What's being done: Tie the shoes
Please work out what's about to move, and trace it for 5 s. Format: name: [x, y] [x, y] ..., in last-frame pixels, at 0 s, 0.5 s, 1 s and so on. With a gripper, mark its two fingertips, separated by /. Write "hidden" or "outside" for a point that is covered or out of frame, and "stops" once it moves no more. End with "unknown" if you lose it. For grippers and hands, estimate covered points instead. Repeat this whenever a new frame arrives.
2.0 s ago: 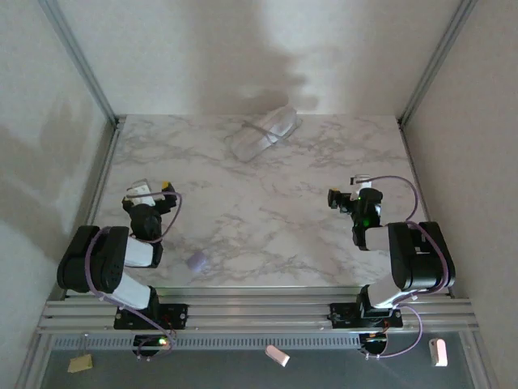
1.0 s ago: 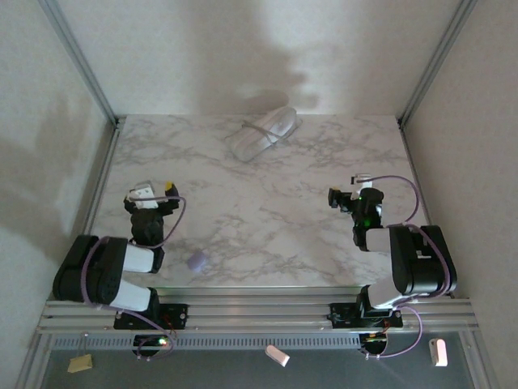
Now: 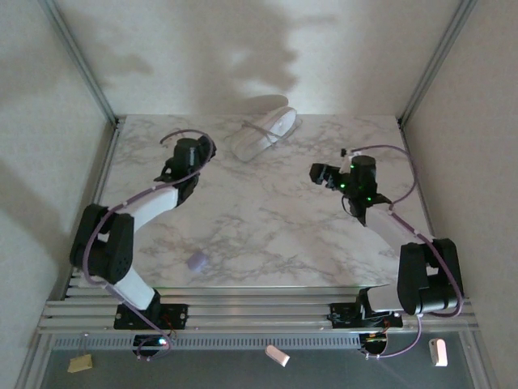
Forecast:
white sneaker with laces: [264, 134] [264, 134] [264, 134] [265, 133] [271, 132] [281, 137] [287, 141] stops
robot's left gripper: [181, 155]/[204, 140] [214, 145]/[232, 129] [227, 148]/[245, 132] [233, 150]/[250, 133] [239, 146]/[250, 136] [248, 142]/[259, 138] [254, 161]/[265, 161] [245, 136]/[267, 134] [253, 141]/[271, 139] [255, 143]/[272, 142] [254, 143]/[267, 144]
robot's right gripper: [314, 167]/[336, 171] [294, 181]/[319, 177] [298, 180]/[324, 177] [298, 181]/[324, 178] [300, 181]/[326, 178] [306, 177]/[332, 176] [321, 175]/[347, 178] [295, 178]/[318, 178] [306, 174]/[330, 175] stops

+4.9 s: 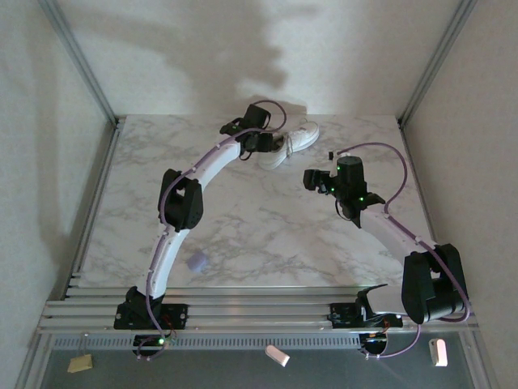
white sneaker with laces: [288, 144] [290, 146] [279, 152] [257, 182] [251, 178] [243, 183] [253, 211] [253, 211] [253, 211] [253, 208] [254, 196]
robot's left gripper: [253, 143]/[267, 144] [262, 144]/[266, 145] [254, 154]/[256, 154] [230, 171]/[231, 170] [229, 151]/[230, 151] [223, 163]/[224, 163] [221, 217]/[224, 216] [212, 202]/[230, 200] [220, 206]/[236, 207] [222, 205]/[238, 207] [224, 207]/[241, 209]
robot's right gripper: [309, 173]/[333, 175] [310, 174]/[334, 175] [310, 171]/[333, 173] [283, 202]/[305, 197] [262, 210]/[281, 201] [262, 201]/[282, 196] [279, 206]/[300, 200] [279, 215]/[301, 206] [286, 214]/[305, 209] stops

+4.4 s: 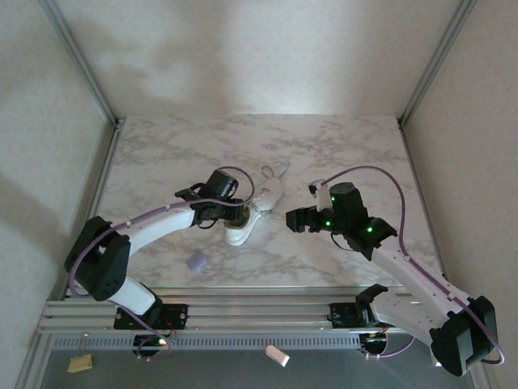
white sneaker with laces: [253, 211] [254, 199] [254, 187] [255, 175] [245, 140] [246, 142] [246, 143] [247, 150] [255, 174] [260, 186] [259, 189]
robot's left gripper: [222, 206]/[238, 208] [224, 204]/[240, 207] [232, 211]/[236, 212] [231, 183]/[232, 183] [219, 152]/[220, 152] [218, 145]/[219, 145] [218, 145]/[219, 145] [223, 163]/[224, 163] [237, 186]/[237, 186] [245, 204]/[246, 204] [245, 197]/[246, 197]
robot's right gripper: [287, 216]/[307, 211] [287, 216]/[307, 211] [287, 216]/[307, 211] [288, 207]/[310, 199] [271, 201]/[283, 185] [242, 198]/[251, 181] [239, 179]/[239, 179] [276, 170]/[277, 169] [300, 195]/[301, 194] [302, 227]/[303, 227] [285, 211]/[311, 210]

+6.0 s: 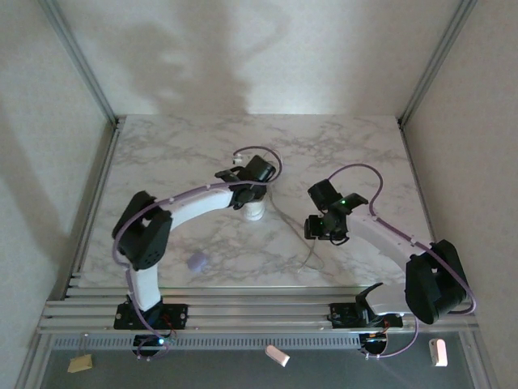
robot's left gripper: [234, 182]/[256, 180] [209, 186]/[234, 180] [206, 191]/[230, 185] [201, 189]/[225, 182] [194, 185]/[220, 178] [210, 191]/[232, 188] [273, 227]/[293, 231] [306, 246]/[323, 251] [307, 252]/[320, 257] [309, 252]/[313, 254] [309, 204]/[309, 204]
robot's right gripper: [311, 234]/[326, 235] [315, 255]/[326, 255] [317, 263]/[326, 263] [320, 258]/[321, 258] [313, 217]/[313, 217] [345, 175]/[345, 175] [353, 191]/[354, 192] [357, 199]/[358, 199] [360, 199]/[361, 199] [361, 198]/[361, 199] [356, 193]/[357, 193]

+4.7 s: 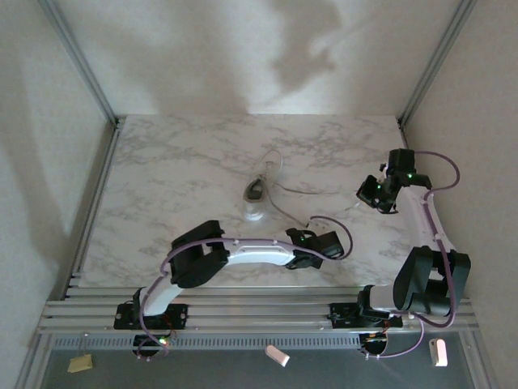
robot's left gripper: [310, 248]/[310, 248] [301, 182]/[301, 182] [301, 169]/[301, 169] [301, 161]/[301, 161] [301, 156]/[301, 156] [298, 168]/[298, 168] [297, 188]/[297, 188] [315, 182]/[315, 182] [314, 201]/[324, 204] [299, 186]/[325, 195] [292, 217]/[318, 231]
robot's right gripper: [361, 197]/[361, 198] [354, 190]/[355, 190] [348, 184]/[348, 184] [344, 189]/[344, 189] [340, 191]/[340, 192] [342, 197]/[343, 197] [343, 182]/[344, 182] [343, 194]/[344, 194] [351, 201]/[351, 201] [351, 202]/[352, 203] [367, 204]/[368, 204]

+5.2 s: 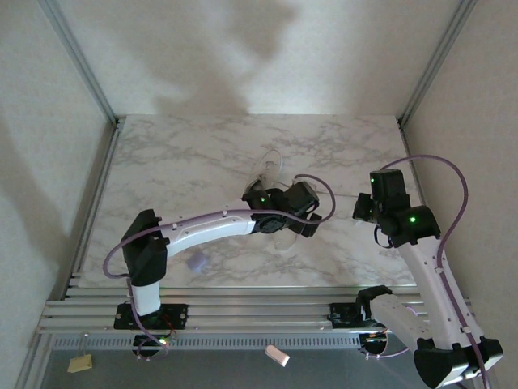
robot's left gripper: [285, 206]/[313, 221] [268, 193]/[294, 202] [265, 198]/[290, 210] [233, 168]/[261, 178] [198, 186]/[224, 188] [186, 192]/[213, 190] [200, 198]/[227, 197] [216, 206]/[244, 208] [215, 205]/[242, 207] [217, 210]/[242, 211] [245, 189]/[261, 187]
robot's right gripper: [367, 204]/[368, 204] [343, 203]/[344, 203] [317, 204]/[318, 204] [306, 192]/[307, 192] [273, 221]/[273, 221] [251, 245]/[254, 241] [280, 235]/[301, 225] [294, 248]/[309, 247] [290, 244]/[300, 244] [299, 243]/[300, 243] [309, 225]/[310, 226]

